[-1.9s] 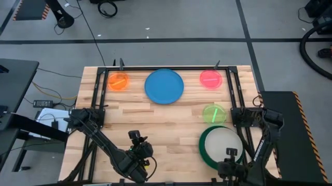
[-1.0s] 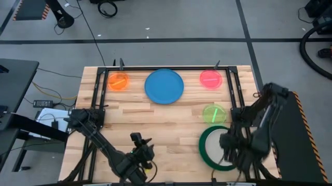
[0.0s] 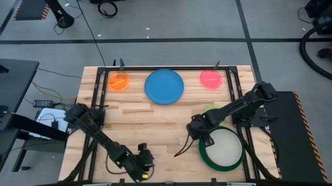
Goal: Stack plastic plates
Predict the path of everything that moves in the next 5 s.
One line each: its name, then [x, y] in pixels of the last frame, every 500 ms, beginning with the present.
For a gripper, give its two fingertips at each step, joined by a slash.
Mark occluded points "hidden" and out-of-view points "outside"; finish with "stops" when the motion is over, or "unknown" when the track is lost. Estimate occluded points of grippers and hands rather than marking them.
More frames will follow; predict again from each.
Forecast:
dark green plate: [222, 148] [222, 148] [219, 148] [192, 145] [178, 131] [175, 125] [172, 121] stops
white plate: [224, 147] [224, 147] [222, 147] [195, 145] [179, 132] [175, 126] [172, 122] stops
robot's left gripper: [154, 159]/[155, 166] [146, 146]/[147, 152] [144, 143]/[145, 149] [135, 133]/[136, 139] [129, 120]/[132, 125] [128, 117]/[131, 122] [131, 124]/[134, 129] [142, 127]/[145, 131] [145, 128]/[147, 133] [147, 135]/[149, 140] [149, 134]/[151, 139]
robot's right gripper: [201, 139]/[197, 132] [205, 139]/[200, 134] [201, 137]/[198, 134] [184, 127]/[183, 125] [179, 110]/[179, 108] [182, 107]/[183, 106] [191, 111]/[194, 108] [194, 138]/[194, 133] [194, 140]/[192, 134] [189, 139]/[187, 131] [188, 140]/[185, 134]

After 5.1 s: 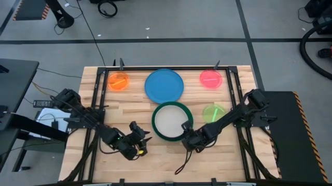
dark green plate: [172, 121] [173, 122] [178, 119] [172, 105] [167, 91] [165, 85] [165, 83] stops
white plate: [172, 122] [173, 122] [177, 119] [170, 105] [165, 92] [163, 86] [162, 84] stops
robot's left gripper: [150, 133]/[152, 138] [150, 135]/[152, 140] [139, 125]/[141, 129] [135, 121]/[137, 124] [133, 115]/[135, 120] [127, 104]/[129, 108] [127, 102]/[129, 106] [127, 90]/[131, 95] [126, 82]/[131, 86] stops
robot's right gripper: [188, 139]/[185, 134] [188, 137]/[187, 134] [188, 136]/[188, 136] [182, 123]/[181, 123] [173, 103]/[173, 102] [172, 101]/[172, 101] [171, 100]/[171, 98] [172, 101]/[171, 97] [186, 92]/[188, 86] [203, 90]/[207, 86] [205, 88]/[207, 86]

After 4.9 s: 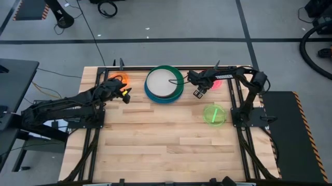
small pink plate: [211, 80] [211, 84] [210, 96] [212, 109] [213, 112] [214, 113] [214, 113] [210, 113] [187, 93] [168, 83] [161, 80]
small lime green plate: [214, 115] [214, 115] hidden [214, 115] [214, 115] [214, 115] [214, 114] [210, 114] [187, 94] [168, 84] [161, 81]
robot's left gripper: [127, 84]/[132, 88] [133, 88]/[137, 93] [140, 99]/[141, 106] [142, 116]/[141, 124] [147, 122]/[146, 129] [148, 121]/[147, 128] [142, 119]/[144, 125] [137, 108]/[140, 113] [130, 97]/[134, 102] [129, 82]/[133, 87] [126, 75]/[130, 79]
robot's right gripper: [205, 89]/[207, 86] [208, 85]/[208, 85] [207, 102]/[207, 102] [214, 122]/[214, 122] [216, 122]/[216, 122] [218, 130]/[217, 124] [218, 127]/[218, 122] [213, 124]/[213, 124] [191, 104]/[191, 104] [171, 90]/[171, 90] [168, 89]/[168, 89]

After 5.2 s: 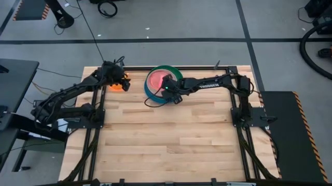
small orange plate: [118, 81] [118, 81] [118, 81] [118, 81] [119, 81] [127, 79] [151, 75] [164, 82] stops
robot's left gripper: [126, 76]/[130, 79] [123, 77]/[128, 80] [127, 82]/[132, 85] [126, 81]/[130, 83] [129, 83]/[129, 83] [132, 80]/[132, 80] [153, 83]/[153, 83] [165, 92]/[165, 92] [165, 90]/[165, 90] [165, 88]/[165, 92] [163, 78]/[164, 84]
robot's right gripper: [167, 90]/[167, 89] [168, 87]/[166, 82] [174, 95]/[173, 89] [174, 98]/[173, 92] [174, 98]/[173, 92] [176, 101]/[175, 95] [187, 96]/[188, 90] [195, 91]/[196, 84] [193, 85]/[195, 79] [187, 85]/[188, 79] [180, 85]/[181, 80]

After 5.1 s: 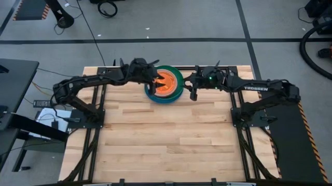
robot's left gripper: [164, 78]/[165, 84] [167, 80]/[168, 86] [158, 87]/[158, 93] [133, 87]/[135, 93] [127, 91]/[128, 97] [129, 99]/[130, 103] [129, 101]/[129, 101] [130, 102]/[130, 102] stops
robot's right gripper: [180, 86]/[181, 80] [181, 92]/[181, 86] [183, 100]/[184, 96] [201, 97]/[201, 94] [209, 101]/[209, 99] [206, 106]/[206, 106] stops

